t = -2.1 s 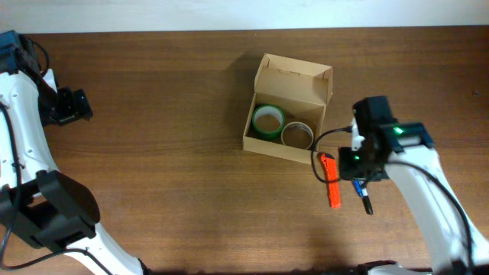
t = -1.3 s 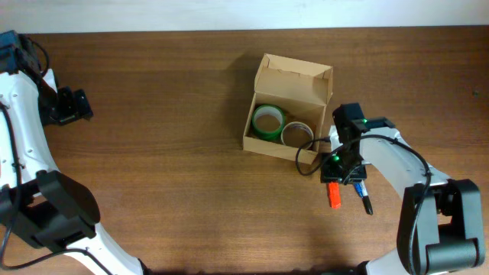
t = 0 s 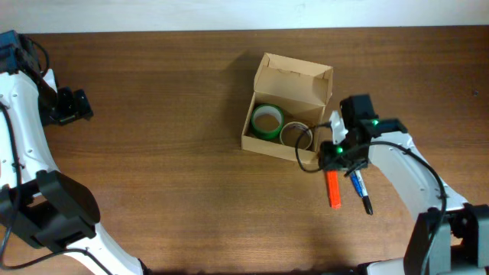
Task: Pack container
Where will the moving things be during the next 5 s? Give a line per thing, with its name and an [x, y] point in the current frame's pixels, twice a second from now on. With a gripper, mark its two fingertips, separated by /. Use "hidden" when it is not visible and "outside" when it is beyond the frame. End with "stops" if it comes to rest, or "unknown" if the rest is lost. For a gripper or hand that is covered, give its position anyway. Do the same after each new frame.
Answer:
cardboard box with lid: [287, 108] [287, 108] [284, 108] [277, 106] stops
green tape roll: [267, 121] [267, 121] [263, 119] [257, 116] stops
brown tape roll: [296, 136] [296, 136] [291, 135] [283, 134] stops
robot's right gripper: [320, 165]/[334, 165] [327, 152]/[327, 152] [315, 140]/[315, 140] [314, 152]/[314, 152] [330, 183]/[340, 184] [334, 168]/[345, 168] [326, 183]/[336, 182] [316, 179]/[330, 177] [326, 175]/[341, 174] [326, 176]/[340, 176] [330, 176]/[332, 176]

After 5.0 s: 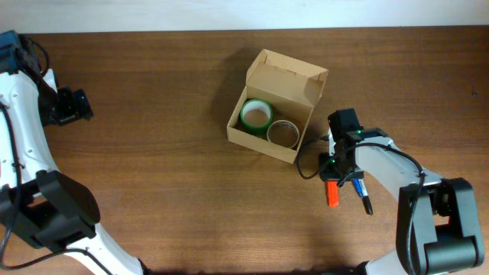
orange utility knife: [330, 180] [338, 147] [338, 108] [294, 113] [280, 119] [267, 125] [262, 130] [258, 134] hidden hidden hidden
robot's right gripper: [330, 176]/[332, 176] [339, 141]/[341, 141] [342, 95]/[345, 94] [290, 109]/[292, 107] [276, 103]/[277, 101] [264, 121]/[265, 120] [255, 133]/[256, 131] [258, 137]/[259, 135] [255, 140]/[262, 131] [254, 97]/[260, 91] [338, 92]/[350, 86]

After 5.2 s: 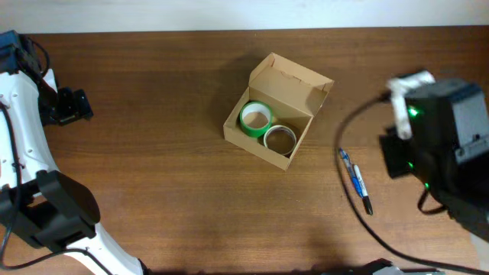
blue pen: [351, 173] [351, 173] [351, 173] [351, 173] [351, 173] [351, 173] [351, 173] [348, 172] [348, 130] [320, 127] [293, 124]
robot's right gripper: [392, 133]/[409, 128] [353, 161]/[370, 157] [338, 171]/[351, 169] [346, 166]/[358, 164] [347, 169]/[360, 167] [345, 175]/[357, 173] [342, 178]/[354, 177] [347, 174]/[348, 174] [349, 125]/[349, 125] [311, 95]/[311, 95] [271, 109]/[272, 108]

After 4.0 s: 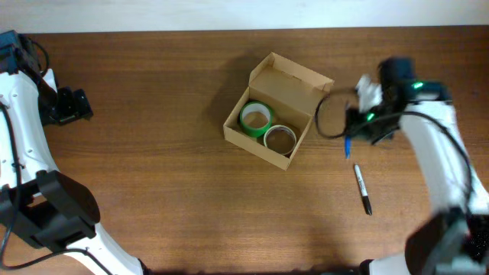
blue pen: [348, 130] [320, 127] [293, 124] [266, 121] [264, 134] hidden hidden hidden hidden hidden hidden
robot's right gripper: [349, 125]/[349, 125] [311, 95]/[311, 95] [271, 109]/[272, 108] [265, 123]/[265, 123] [268, 147]/[268, 147] [264, 149]/[270, 140] [272, 95]/[283, 85] [356, 125]/[370, 117] [360, 175]/[381, 170] [358, 185]/[377, 182] [357, 185]/[365, 184]

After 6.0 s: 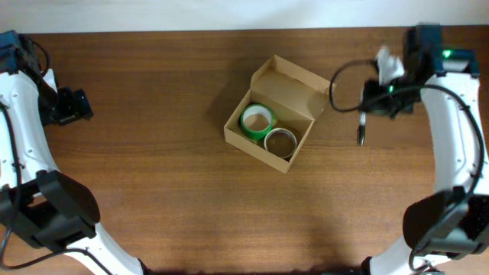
black and white marker: [362, 117] [300, 99] [276, 116] [261, 134] [256, 141] [251, 147] stops
robot's left gripper: [48, 136]/[89, 120] [48, 136]/[89, 120] [48, 136]/[89, 120] [48, 136]/[89, 120] [48, 136]/[89, 120] [48, 136]/[89, 120] [48, 136]/[89, 120] [48, 136]/[89, 120] [82, 119]/[113, 100] [146, 91]/[150, 91] [180, 84]/[188, 86]
robot's right gripper: [361, 108]/[361, 108] [293, 95]/[294, 94] [270, 113]/[270, 112] [253, 130]/[254, 129] [252, 137]/[252, 137] [243, 148]/[246, 142] [245, 142]/[248, 137] [263, 69]/[267, 66] [336, 80]/[336, 80] [379, 84]/[379, 84] [342, 111]/[342, 111]

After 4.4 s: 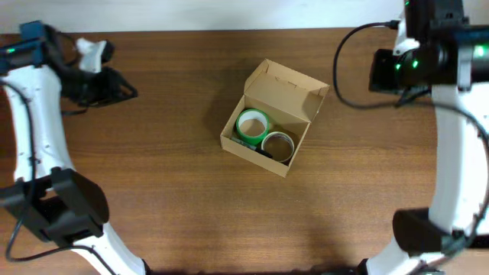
cardboard box with lid: [275, 118] [275, 118] [275, 118] [259, 115] [242, 112] [241, 110] [240, 109] [239, 109] [236, 111] [235, 115] [235, 116]
green tape roll: [252, 127] [252, 127] [252, 127] [241, 128] [228, 130] [228, 130] [227, 130] [226, 131] [223, 133] stops
brown tape roll: [277, 147] [277, 147] [277, 147] [270, 140] [261, 133] [261, 132] [261, 132] [260, 132] [257, 133] stops
black and white marker: [251, 147] [251, 147] [251, 147] [247, 148] [241, 148] [241, 148] [241, 148] [241, 148] stops
robot's left gripper: [133, 94]/[139, 93] [178, 85]/[187, 87] [177, 88]/[185, 90] [170, 92]/[179, 94] [168, 90]/[172, 91] [195, 107]/[195, 107] [202, 95]/[202, 95] [211, 86]/[211, 86] [212, 61]/[212, 61] [211, 44]/[211, 44] [214, 59]/[214, 59]
robot's right gripper: [381, 81]/[381, 81] [348, 103]/[348, 103] [319, 121]/[319, 121] [291, 100]/[291, 100] [297, 97]/[297, 97] [300, 80]/[300, 80] [279, 89]/[279, 89] [266, 80]/[266, 80] [264, 72]/[264, 72] [265, 38]/[265, 38] [256, 36]/[256, 36]

